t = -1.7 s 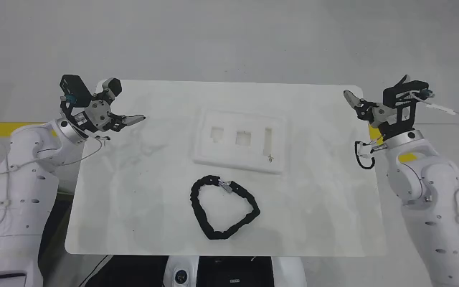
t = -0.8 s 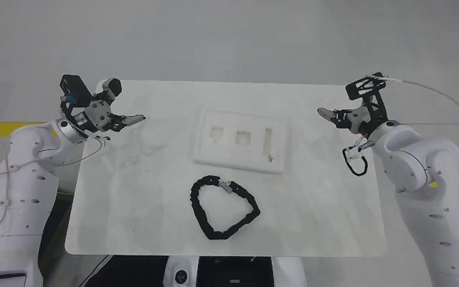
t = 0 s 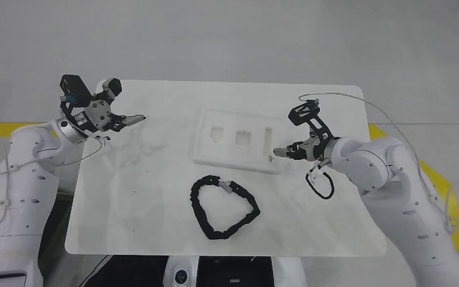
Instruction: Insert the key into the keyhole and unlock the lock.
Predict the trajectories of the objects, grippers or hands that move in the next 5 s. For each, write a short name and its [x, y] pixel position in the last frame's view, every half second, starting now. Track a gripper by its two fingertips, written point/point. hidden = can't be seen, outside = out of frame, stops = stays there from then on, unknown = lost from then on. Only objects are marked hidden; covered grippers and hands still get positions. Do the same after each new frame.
white foam block: [240, 141] [240, 141] [240, 141] [240, 141] [240, 141] [240, 140] [241, 140] [243, 139] [252, 136] stops
robot's left gripper: [119, 81]/[145, 120] [119, 81]/[145, 120] [119, 81]/[145, 120] [119, 81]/[145, 120] [119, 81]/[145, 120] [119, 81]/[145, 120] [119, 81]/[145, 120] [119, 81]/[145, 120] [119, 81]/[145, 120] [119, 81]/[145, 120] [152, 94]/[172, 138]
robot's right gripper: [272, 153]/[307, 134] [263, 164]/[296, 143] [261, 165]/[295, 145] [248, 167]/[284, 151] [251, 166]/[274, 157] [261, 160]/[273, 156] [265, 158]/[270, 157] [271, 155]/[271, 155] [285, 147]/[285, 147] stops

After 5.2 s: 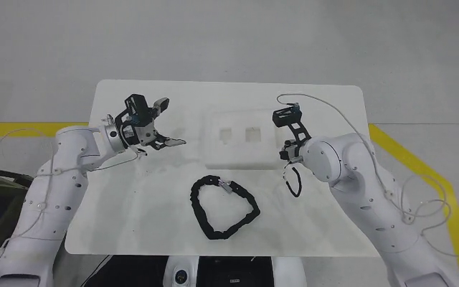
small silver key: hidden hidden hidden hidden [285, 151] [285, 156] stops
robot's left gripper: [168, 100]/[186, 145] [202, 110]/[214, 155] [211, 110]/[223, 153] [214, 113]/[223, 155] [215, 111]/[224, 156] [210, 144]/[207, 192] [220, 172]/[205, 213] [229, 178]/[213, 213] [235, 174]/[220, 203] [234, 167]/[220, 201] [234, 169]/[222, 199]
robot's right gripper: [282, 150]/[283, 150] [278, 152]/[279, 152] [276, 153]/[276, 153] [275, 153]/[276, 153] [283, 150]/[283, 149] [285, 155]/[286, 155] [286, 160]/[286, 160] stops

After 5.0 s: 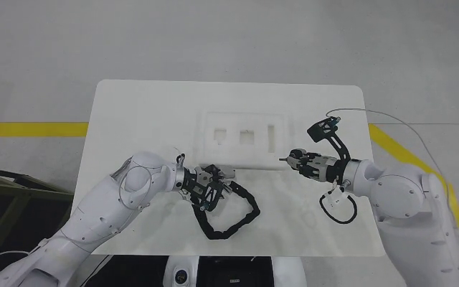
small silver key: [285, 159] [284, 160] [283, 161] [281, 162] [280, 163] [279, 163] [274, 164] [262, 168] [242, 174] [231, 174] [230, 171]
black chain lock: [224, 207] [224, 207] [224, 207] [224, 207] [224, 207] [224, 207] [225, 207] [224, 204] [222, 199] stops
robot's left gripper: [234, 169]/[222, 199] [236, 173]/[223, 200] [236, 180]/[221, 205] [236, 180]/[224, 200] [233, 176]/[225, 194] [232, 178]/[227, 191] [232, 183]/[232, 184] [229, 180]/[228, 182] [219, 166]/[220, 168] [224, 169]/[224, 171] [224, 167]/[225, 169]
robot's right gripper: [286, 159]/[286, 159] [285, 159]/[285, 159] [283, 160]/[284, 160] [282, 161]/[283, 161] [281, 162]/[281, 162] [280, 162]/[280, 162] [277, 163]/[277, 163] [264, 167]/[264, 166] [241, 175]/[241, 174] [230, 172]/[231, 172] [230, 172]/[231, 172]

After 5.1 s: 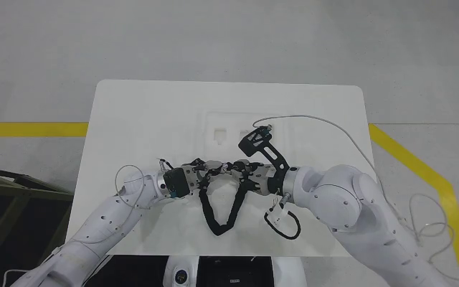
robot's right gripper: [230, 172]/[231, 172] [230, 171]/[231, 171] [230, 170]/[230, 169] [229, 170]/[229, 169] [228, 170]/[228, 170] [225, 170]/[225, 170] [228, 170]/[228, 170] [225, 169]/[226, 168] [222, 168]/[222, 168] [207, 176]/[234, 158] [213, 173]/[247, 145]

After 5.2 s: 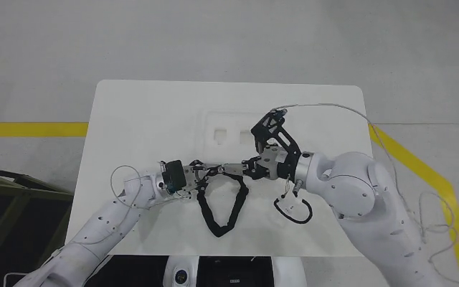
robot's left gripper: [223, 168]/[223, 170] [223, 171]/[224, 173] [226, 170]/[227, 172] [225, 167]/[225, 169] [224, 168]/[225, 170] [224, 169]/[225, 171] [224, 169]/[224, 171] [223, 171]/[223, 173] [218, 170]/[218, 172] [215, 175]/[215, 177] [219, 178]/[219, 179]
robot's right gripper: [223, 171]/[251, 140] [229, 158]/[229, 157] [228, 150]/[228, 150] [230, 149]/[230, 148] [225, 149]/[225, 149] [221, 150]/[221, 150] [218, 152]/[218, 151] [229, 156]/[231, 149] [233, 178]/[246, 137] [241, 187]/[242, 134] [230, 195]/[223, 143]

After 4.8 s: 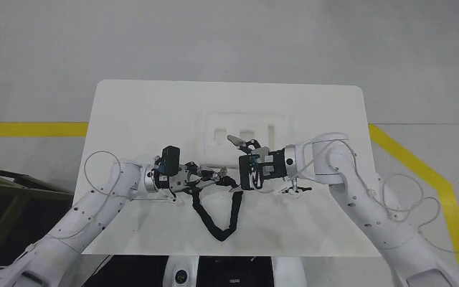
small silver key: [223, 172] [225, 172] [226, 174] [225, 172] [225, 171] [218, 167] [211, 166] [200, 167] [186, 165] [185, 156] [185, 148]
black chain lock: [217, 204] [219, 205] [219, 206] [220, 206] [222, 204] [220, 200] [217, 198] [211, 199] [204, 198] [201, 194] [197, 191]
robot's left gripper: [217, 177]/[217, 179] [219, 178]/[219, 179] [220, 180]/[220, 181] [220, 179]/[220, 181] [220, 174]/[220, 176] [217, 167]/[217, 169] [212, 164]/[212, 166] [201, 164]/[201, 166] [171, 163]/[172, 165] [162, 148]/[168, 159] [146, 126]/[169, 165]
robot's right gripper: [231, 195]/[227, 140] [230, 197]/[221, 148] [224, 182]/[221, 162] [220, 176]/[220, 173] [219, 177]/[219, 176] [214, 172]/[214, 171] [209, 175]/[209, 170] [218, 187]/[226, 137] [234, 168]/[250, 124] [247, 163]/[265, 123] [253, 155]/[273, 116]

